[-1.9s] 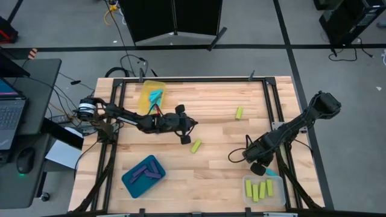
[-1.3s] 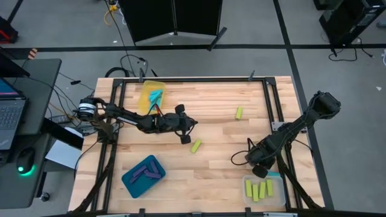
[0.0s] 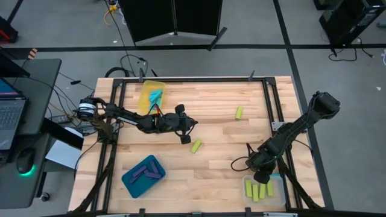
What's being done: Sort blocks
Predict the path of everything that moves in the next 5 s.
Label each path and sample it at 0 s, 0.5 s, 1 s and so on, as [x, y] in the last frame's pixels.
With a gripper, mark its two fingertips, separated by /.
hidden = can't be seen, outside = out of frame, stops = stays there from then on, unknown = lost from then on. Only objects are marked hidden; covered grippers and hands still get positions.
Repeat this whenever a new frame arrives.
turquoise block: [274, 175] [274, 176] hidden hidden [269, 154] [249, 149] [217, 140] [204, 137] [204, 137] [204, 136] [188, 120]
robot's left gripper: [198, 122]/[198, 122] [198, 122]/[198, 122] [198, 122]/[198, 122] [198, 122]/[198, 122] [198, 122]/[198, 123] [198, 127]/[198, 127] [193, 132]/[193, 133] [199, 133]/[198, 140] [205, 134]/[204, 143] [208, 133]/[207, 138] [206, 130]/[206, 135]
robot's right gripper: [268, 176]/[268, 176] [267, 176]/[267, 176] [257, 153]/[257, 152] [260, 155]/[262, 150] [259, 155]/[262, 149] [255, 156]/[256, 152] [213, 143]/[214, 138] [203, 140]/[204, 135] [203, 140]/[204, 135] [203, 139]/[204, 134] [203, 133]/[205, 124]

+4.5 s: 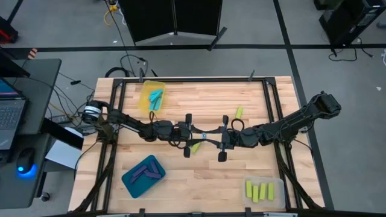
turquoise block: [204, 136] [188, 120] [172, 104] [158, 92] [157, 93] stops
robot's left gripper: [208, 133]/[207, 138] [206, 130]/[206, 135] [181, 116]/[182, 121] [154, 91]/[157, 94] [150, 93]/[153, 96] [149, 93]/[154, 97] [163, 92]/[165, 97] [173, 113]/[174, 117] [172, 118]/[173, 123] stops
robot's right gripper: [203, 139]/[204, 134] [203, 133]/[205, 124] [212, 121]/[217, 113] [213, 118]/[215, 115] [214, 120]/[214, 119] [212, 123]/[213, 121] [215, 130]/[216, 126] [223, 123]/[227, 118] [236, 113]/[243, 112] [234, 113]/[242, 112] [234, 114]/[238, 112]

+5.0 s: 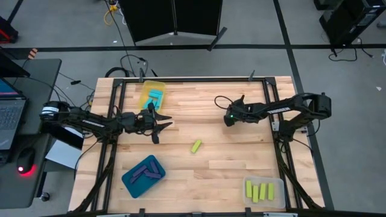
robot's left gripper: [172, 118]/[173, 123] [172, 118]/[173, 123] [172, 118]/[173, 123] [172, 118]/[173, 123] [172, 119]/[173, 123] [172, 119]/[173, 124] [173, 123]/[173, 128] [173, 128]/[173, 131] [171, 131]/[171, 131] [163, 130]/[163, 130] [159, 130]/[158, 135]
robot's right gripper: [234, 114]/[238, 112] [227, 120]/[230, 118] [230, 145]/[232, 142] [250, 181]/[251, 177] [261, 189]/[264, 187] [262, 192]/[265, 189] [259, 191]/[264, 187] [252, 186]/[254, 182] [230, 163]/[230, 162] [211, 149]/[211, 149] [211, 150]/[211, 150]

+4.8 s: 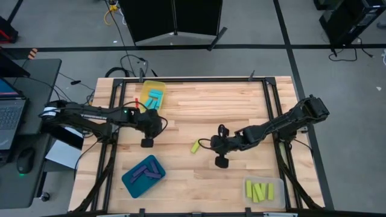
robot's left gripper: [159, 131]/[159, 134] [159, 126]/[157, 132] [156, 127]/[154, 133] [159, 130]/[158, 133] [157, 161]/[154, 164] [155, 173]/[152, 177] [157, 170]/[153, 178] [163, 176]/[161, 180] [171, 167]/[170, 169] stops
robot's right gripper: [211, 149]/[211, 149] [211, 151]/[211, 151] [212, 153]/[212, 153] [213, 154]/[213, 153] [214, 154]/[214, 153] [211, 153]/[211, 153] [206, 148]/[206, 144] [201, 144]/[201, 140] [195, 141]/[195, 138] [197, 148]/[195, 143] [197, 151]/[194, 143]

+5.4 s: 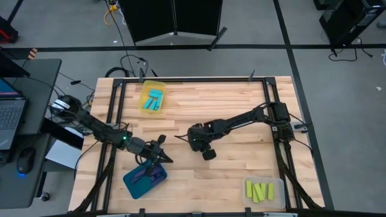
lime green block: hidden [192, 144] [192, 141] [191, 139] [190, 138] [189, 137] [188, 137] [187, 135] [187, 134] [185, 129] [169, 110]
robot's left gripper: [173, 162]/[173, 163] [176, 152]/[176, 153] [177, 141]/[178, 146] [178, 134]/[179, 139] [179, 131]/[180, 136] [179, 131]/[181, 135] [184, 134]/[186, 137] [185, 133]/[187, 137] [186, 134]/[187, 135] [186, 132]/[187, 134] [169, 108]/[170, 109]
robot's right gripper: [199, 148]/[197, 143] [195, 143]/[195, 139] [194, 143]/[194, 139] [194, 139]/[194, 135] [192, 138]/[192, 134] [191, 139]/[191, 135] [189, 138]/[189, 134] [189, 137]/[189, 133] [189, 137]/[189, 133] [192, 137]/[192, 130] [205, 131]/[207, 126]

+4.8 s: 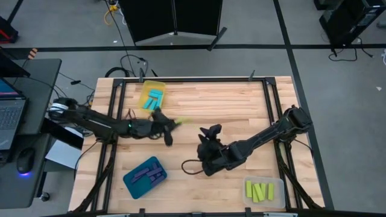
lime green block: [182, 122] [151, 92] [153, 90] [173, 112] [191, 129] [197, 130] [203, 132] [221, 149] [243, 171] [255, 183] [255, 185]
robot's left gripper: [181, 122]/[182, 124] [151, 95]/[153, 96] [151, 95]/[153, 96] [171, 110]/[172, 111] [190, 130]/[190, 131] [201, 132]/[201, 134] [202, 133]/[202, 134] [202, 130]/[202, 135] [191, 120]/[191, 128] [179, 117]/[179, 125] [177, 118]/[177, 127]
robot's right gripper: [199, 134]/[201, 128] [207, 132]/[208, 129] [215, 133]/[215, 133] [219, 143]/[219, 143] [202, 142]/[203, 137] [203, 138]/[206, 127] [205, 133]/[206, 129] [211, 137]/[212, 132] [241, 175]/[243, 170] [259, 188]/[263, 185] [256, 191]/[263, 184]

